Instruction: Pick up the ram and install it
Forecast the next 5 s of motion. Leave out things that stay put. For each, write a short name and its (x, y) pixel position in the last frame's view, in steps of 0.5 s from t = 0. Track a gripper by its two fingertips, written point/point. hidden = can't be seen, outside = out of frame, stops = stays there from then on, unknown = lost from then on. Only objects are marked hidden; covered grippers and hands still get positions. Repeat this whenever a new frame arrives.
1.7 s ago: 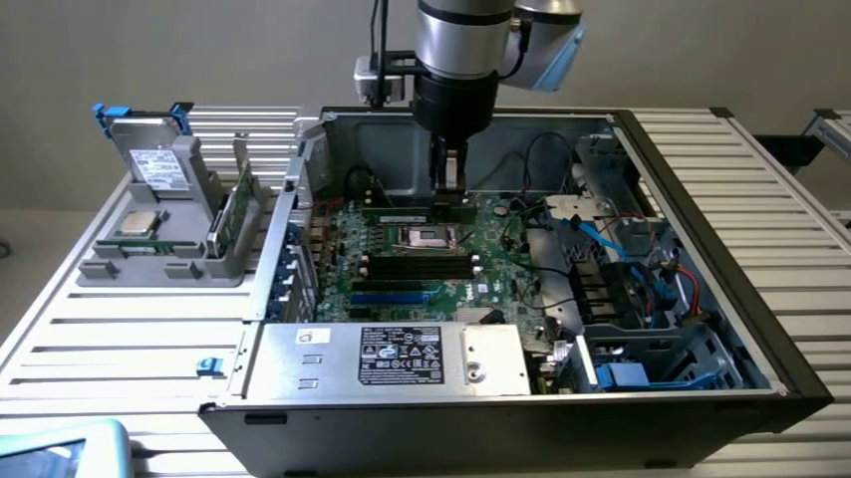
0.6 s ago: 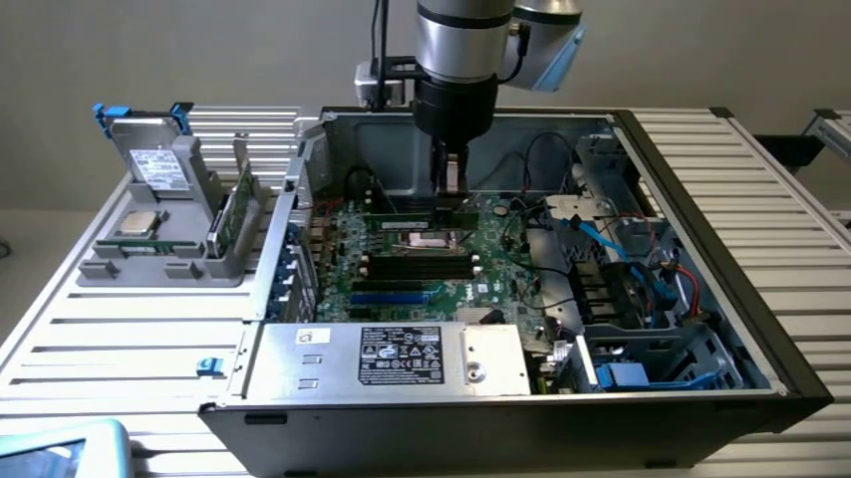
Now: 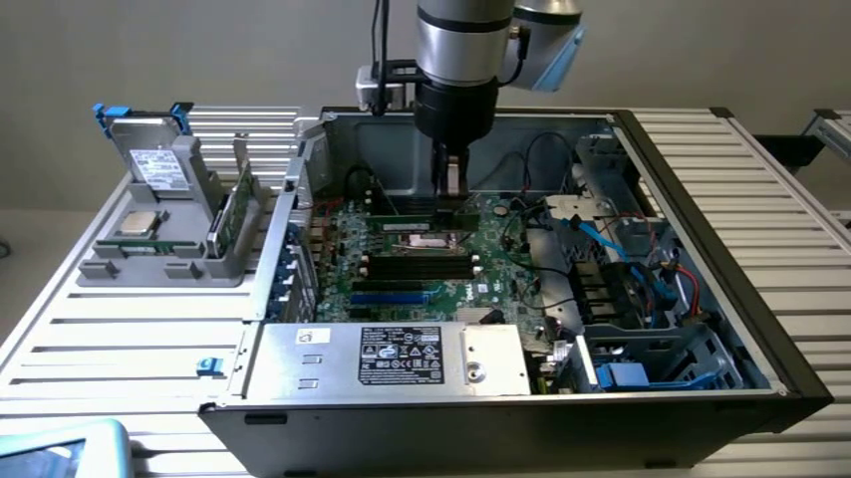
green RAM stick: (423, 224) (424, 226) (424, 230) (424, 235) (424, 241) (424, 245) stops
gripper: (443, 218)/(443, 220) (443, 220)/(443, 221) (443, 224)/(443, 226) (443, 230)/(443, 231) (442, 235)/(443, 237) (442, 240)/(442, 241) stops

